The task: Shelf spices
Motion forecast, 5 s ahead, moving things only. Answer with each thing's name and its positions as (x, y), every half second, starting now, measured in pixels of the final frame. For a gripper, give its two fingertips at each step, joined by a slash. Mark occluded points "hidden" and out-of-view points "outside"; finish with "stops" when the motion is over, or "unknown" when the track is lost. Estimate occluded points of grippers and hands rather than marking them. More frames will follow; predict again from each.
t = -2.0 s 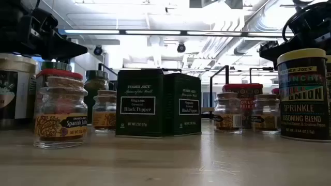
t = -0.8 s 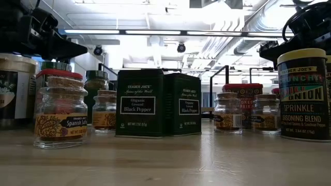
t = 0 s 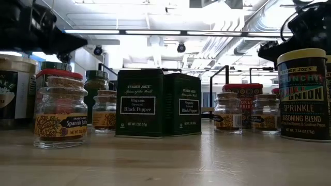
green black pepper tin: (180, 105) (180, 105) (180, 105) (180, 105) (180, 105) (180, 105) (180, 105) (180, 105) (181, 105) (183, 101) (189, 82)
robot's left gripper: (88, 40)/(88, 40) (87, 26)/(86, 26) (88, 29)/(88, 29) (88, 17)/(88, 17) (95, 25)/(94, 25) (98, 20)/(98, 20) (104, 25)/(104, 25) (106, 35)/(106, 34) stops
robot's right gripper: (257, 53)/(257, 53) (257, 21)/(257, 21) (252, 22)/(252, 22) (242, 3)/(241, 6) (208, 11)/(206, 17) (206, 13)/(199, 19) (207, 8)/(188, 22) (192, 60)/(173, 65) (192, 90)/(174, 90) (187, 88)/(177, 89) (193, 46)/(189, 47)

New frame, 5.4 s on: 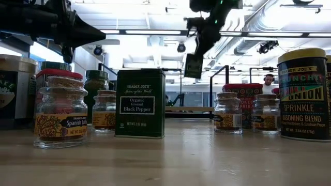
green black pepper tin: (193, 66) (197, 91) (198, 94) (199, 95) (200, 97) stops
robot's right gripper: (193, 62)/(193, 62) (196, 86)/(196, 86) (197, 89)/(196, 88) (199, 90)/(198, 89) (200, 92)/(199, 91) (200, 87)/(198, 85) (195, 55)/(192, 59) (172, 1)/(165, 19) (140, 41)/(138, 54) (138, 58)/(137, 68) (144, 59)/(142, 69)

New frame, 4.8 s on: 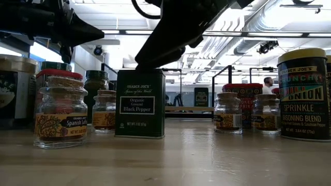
green black pepper tin: (140, 104) (140, 104) (143, 98) (167, 70) (199, 50) (201, 66) (204, 83) (205, 96) stops
robot's left gripper: (104, 34)/(104, 33) (104, 34)/(104, 34) (104, 35)/(104, 35) (104, 35)/(104, 35) (104, 35)/(104, 35) (104, 35)/(104, 35) (104, 35)/(104, 35) (104, 35)/(104, 35) (104, 35)/(104, 35) (104, 35)/(104, 35) (109, 28)/(109, 28)
robot's right gripper: (142, 60)/(140, 70) (144, 72)/(141, 81) (145, 77)/(144, 82) (172, 36)/(170, 42) (197, 46)/(197, 47) (201, 86)/(201, 86) (203, 89)/(202, 89) (207, 91)/(206, 88) (207, 90)/(207, 87) (209, 85)/(209, 82) (199, 40)/(197, 42)

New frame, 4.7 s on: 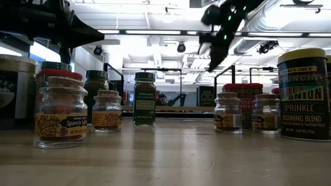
robot's left gripper: (104, 36)/(104, 36) (113, 18)/(113, 18) (77, 40)/(77, 40) (55, 48)/(58, 44) (40, 64)/(49, 62) (37, 82)/(46, 82) (45, 84)/(52, 83) (57, 47)/(63, 44) outside outside outside
robot's right gripper: (207, 72)/(208, 70) (202, 27)/(197, 31) (231, 34)/(219, 37) (233, 47)/(221, 48) (230, 44)/(219, 46) (230, 44)/(219, 46) (230, 44)/(219, 46) (230, 44)/(219, 46) (225, 41)/(215, 43) (221, 37)/(211, 39) (220, 37)/(210, 38)

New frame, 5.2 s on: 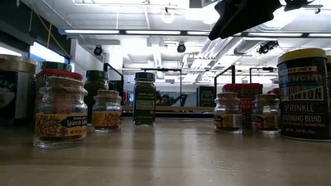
green black pepper tin: hidden hidden hidden hidden hidden hidden (117, 106) (124, 106) (142, 106) (161, 106) (161, 106)
robot's left gripper: outside outside (63, 40)/(68, 35) (66, 74)/(66, 74) (70, 88)/(70, 88) (119, 87)/(119, 87) (120, 81)/(122, 80) (90, 90)/(94, 90) (138, 101)/(140, 100) (158, 71)/(159, 69) (119, 34)/(120, 32)
robot's right gripper: (220, 37)/(210, 38) (220, 36)/(210, 38) (218, 35)/(209, 37) (218, 35)/(209, 37) (218, 35)/(209, 37) (218, 34)/(209, 37) (217, 34)/(208, 37) (217, 34)/(208, 37) (217, 34)/(208, 37) (203, 43)/(198, 46) (162, 69)/(164, 71)

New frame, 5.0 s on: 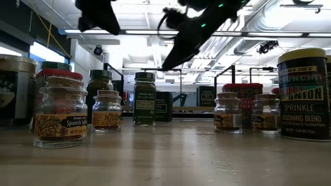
green black pepper tin: (161, 106) (161, 106) (162, 106) (170, 102) (190, 95) (206, 91) (209, 95) stops
robot's right gripper: (162, 69)/(164, 71) (157, 90)/(160, 90) (158, 101)/(161, 101) (170, 76)/(170, 76) (201, 78)/(200, 79) (203, 88)/(202, 88) (207, 90)/(205, 89) (209, 90)/(207, 89) stops

